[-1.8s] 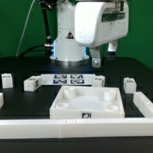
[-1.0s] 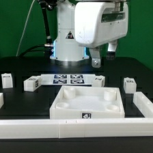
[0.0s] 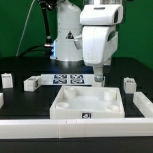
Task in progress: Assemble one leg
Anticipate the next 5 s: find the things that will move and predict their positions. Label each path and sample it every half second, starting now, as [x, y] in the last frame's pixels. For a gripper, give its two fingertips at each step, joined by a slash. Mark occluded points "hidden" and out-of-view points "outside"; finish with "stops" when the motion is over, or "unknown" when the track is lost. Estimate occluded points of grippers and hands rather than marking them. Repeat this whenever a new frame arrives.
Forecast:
white square tabletop: [88, 103] [88, 103] [88, 103] [88, 104] [86, 105] [85, 106] [89, 108] [98, 108] [107, 108] [111, 108] [111, 108]
gripper: [100, 80]/[105, 73] [94, 87]/[97, 79] [92, 98]/[95, 89] [91, 99]/[93, 91] [92, 95]/[92, 94] [92, 95]/[92, 94] [90, 96]/[90, 95] [94, 97]/[94, 96] [108, 97]/[107, 96] [108, 99]/[106, 94] [109, 101]/[104, 92]

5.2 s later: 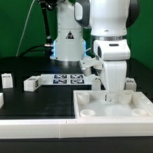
gripper: [109, 101]/[104, 92] [119, 80]/[115, 73] [117, 79]/[117, 72] [115, 79]/[129, 74] [119, 81]/[140, 77] [121, 80]/[144, 78] [118, 79]/[141, 78] [121, 78]/[143, 77] [118, 82]/[140, 81] [119, 84]/[140, 84] [122, 84]/[136, 84]

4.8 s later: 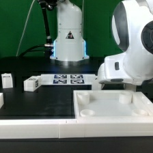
white table leg with tags: [130, 85] [130, 85] [130, 82] [127, 76] [124, 69] [120, 63] [118, 64] [119, 66] [125, 72] [138, 83] [146, 90]
gripper: [119, 84]/[140, 84] [124, 84]/[134, 84] [125, 83]/[134, 83] [127, 61]/[137, 61] [128, 69]/[138, 68] [114, 62]/[125, 61] [115, 63]/[126, 62] [113, 65]/[125, 64] [117, 71]/[130, 70] [129, 78]/[142, 76] [136, 91]/[150, 89]

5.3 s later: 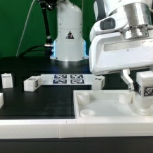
white table leg with tags: [146, 93] [144, 93] [141, 94] [141, 96] [141, 98] stops
gripper: [138, 91]/[151, 89] [136, 90]/[149, 89] [133, 92]/[146, 90] [133, 97]/[146, 95] [129, 98]/[150, 95] [125, 98]/outside [126, 89]/outside [124, 91]/outside [126, 91]/outside [131, 91]/[152, 87] [133, 91]/[147, 89]

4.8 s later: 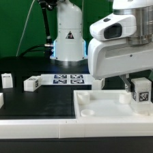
gripper: [133, 91]/[147, 88] [134, 90]/[149, 90] [142, 89]/[152, 92] [145, 88]/outside [137, 87]/outside [127, 89]/outside [124, 92]/outside [131, 92]/[149, 90] [133, 91]/[147, 91] [137, 90]/[149, 93] [142, 90]/[149, 94]

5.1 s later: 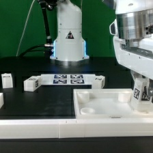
gripper: [142, 90]/[149, 94] [135, 88]/outside [128, 91]/outside [129, 92]/outside [136, 92]/[149, 90] [134, 92]/[147, 91] [134, 90]/[147, 92] [137, 89]/[146, 93] [134, 88]/[150, 96] [127, 89]/outside [125, 92]/outside

